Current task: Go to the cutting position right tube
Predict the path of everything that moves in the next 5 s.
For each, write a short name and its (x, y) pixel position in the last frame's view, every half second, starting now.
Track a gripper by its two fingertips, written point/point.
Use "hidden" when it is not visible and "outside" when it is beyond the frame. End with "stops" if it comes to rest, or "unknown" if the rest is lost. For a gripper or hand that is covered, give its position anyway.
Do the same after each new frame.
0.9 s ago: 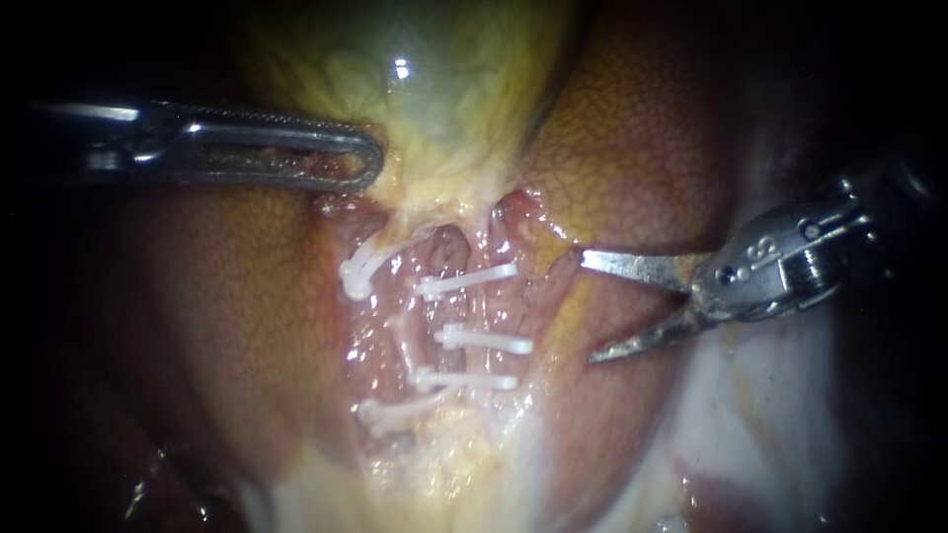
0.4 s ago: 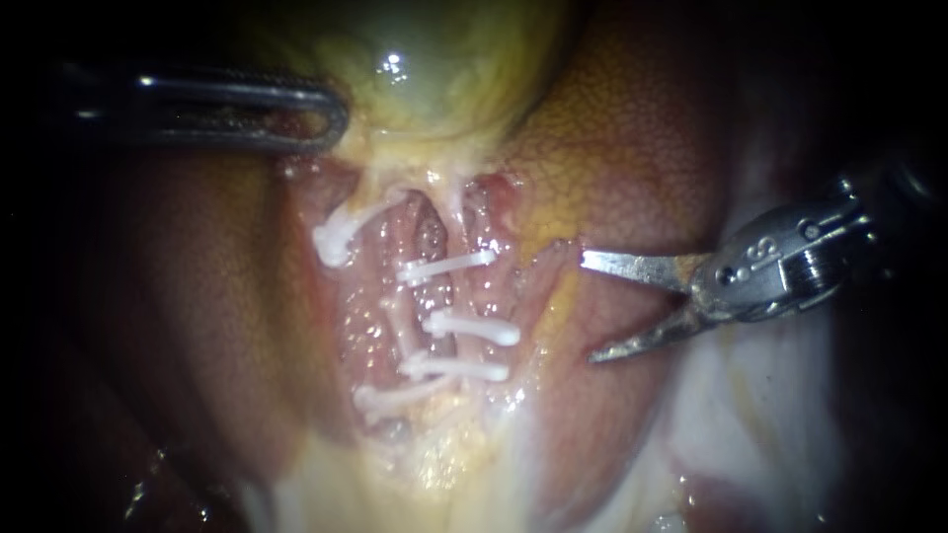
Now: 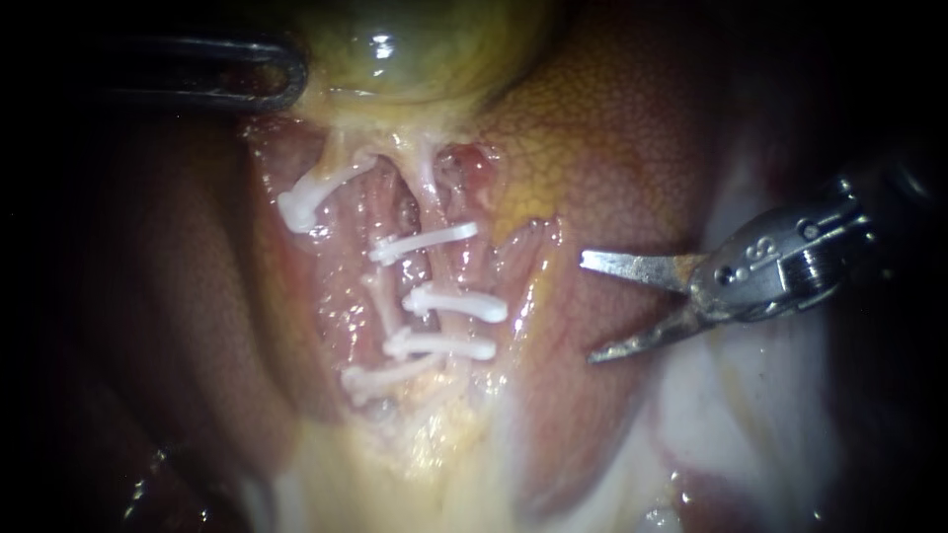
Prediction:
left gripper: (307, 68)/(304, 81) (311, 73)/(308, 86) (315, 77)/(312, 91) (317, 81)/(314, 94) (318, 84)/(315, 98) (320, 87)/(317, 101) (323, 90)/(320, 104) (326, 95)/(323, 108) stops
right gripper: (581, 258)/(588, 358) (570, 247)/(566, 348) (535, 237)/(526, 329) (506, 240)/(496, 320) (478, 246)/(468, 312) (441, 262)/(447, 323) (444, 262)/(444, 323) (449, 264)/(478, 324) (452, 268)/(467, 324) (467, 263)/(500, 319) (459, 266)/(480, 320)

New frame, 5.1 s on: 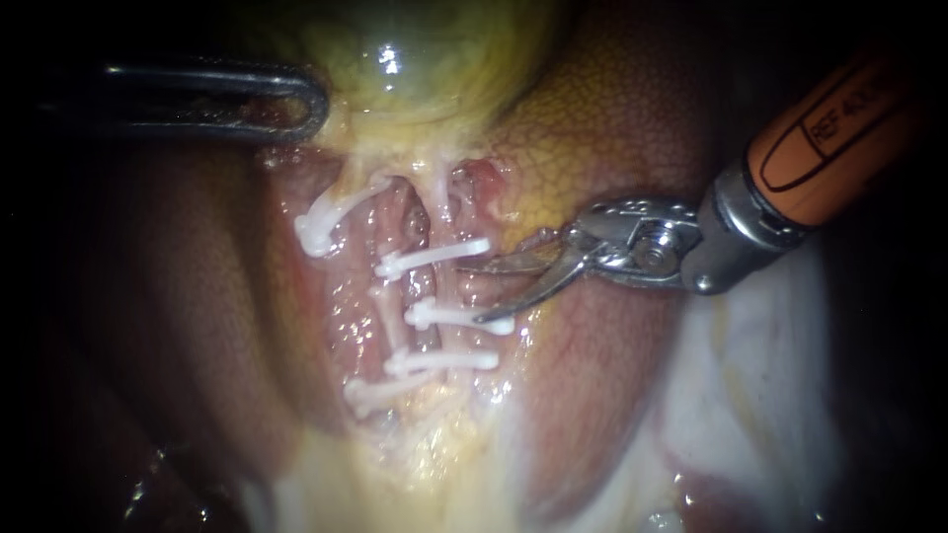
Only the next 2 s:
right gripper: (458, 266)/(476, 320) (405, 279)/(438, 330) (362, 287)/(404, 340) (334, 294)/(384, 349) (327, 303)/(382, 363)

